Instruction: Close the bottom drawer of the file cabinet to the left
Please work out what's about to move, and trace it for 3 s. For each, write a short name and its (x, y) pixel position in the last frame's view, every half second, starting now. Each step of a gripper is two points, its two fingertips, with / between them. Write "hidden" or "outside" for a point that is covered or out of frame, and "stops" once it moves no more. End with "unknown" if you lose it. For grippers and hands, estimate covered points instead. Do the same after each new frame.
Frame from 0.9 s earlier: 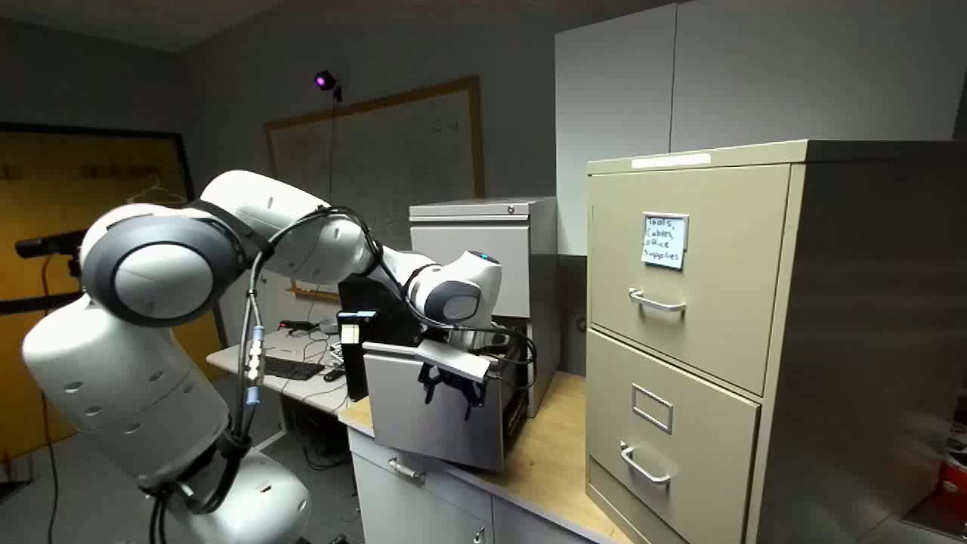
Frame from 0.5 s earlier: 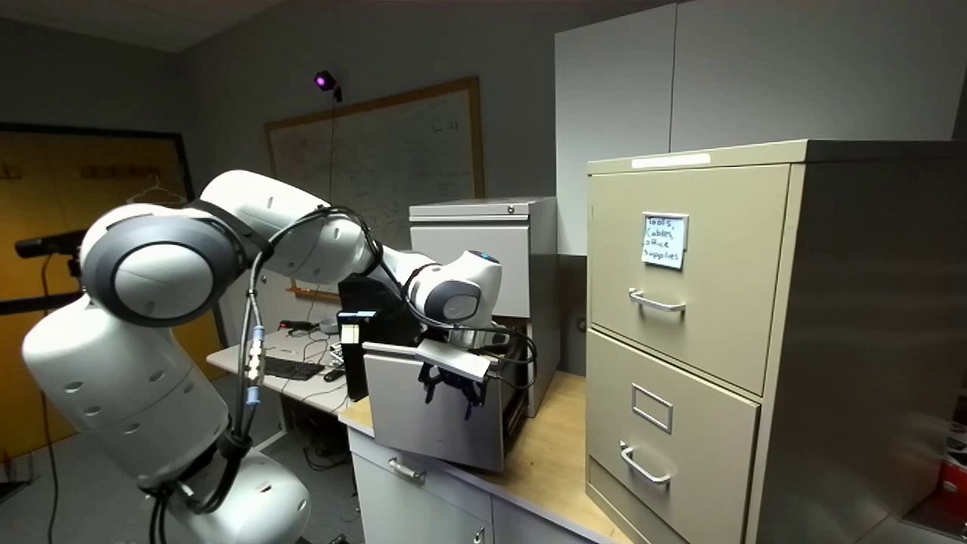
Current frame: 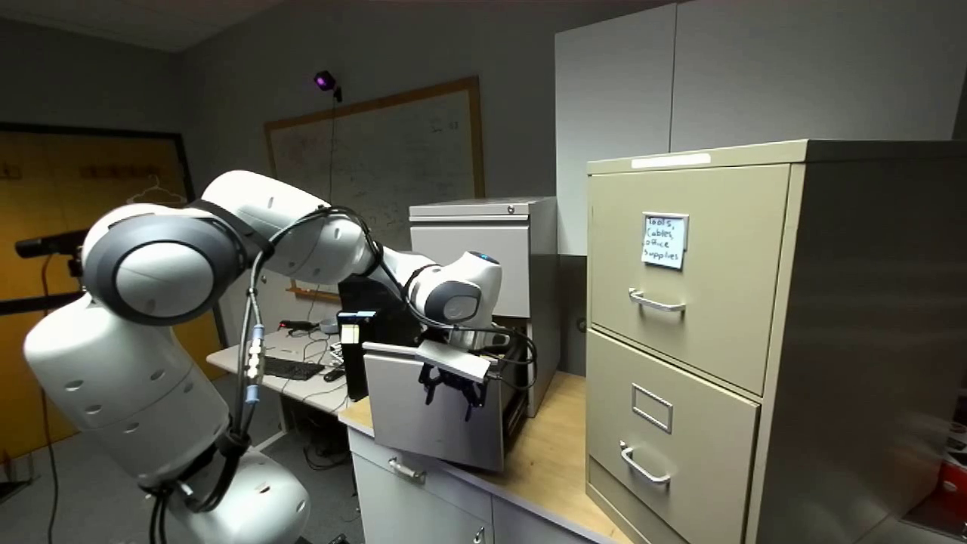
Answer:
gray cabinet drawer: (446, 400) (446, 400) (450, 395) (454, 388) (458, 384) (463, 376) (468, 367)
gripper: (467, 419)/(431, 404) (477, 408)/(442, 398) (487, 391)/(473, 388) (489, 380)/(488, 380) (491, 371)/(491, 371) (499, 342)/(498, 342) (506, 334)/(506, 334)

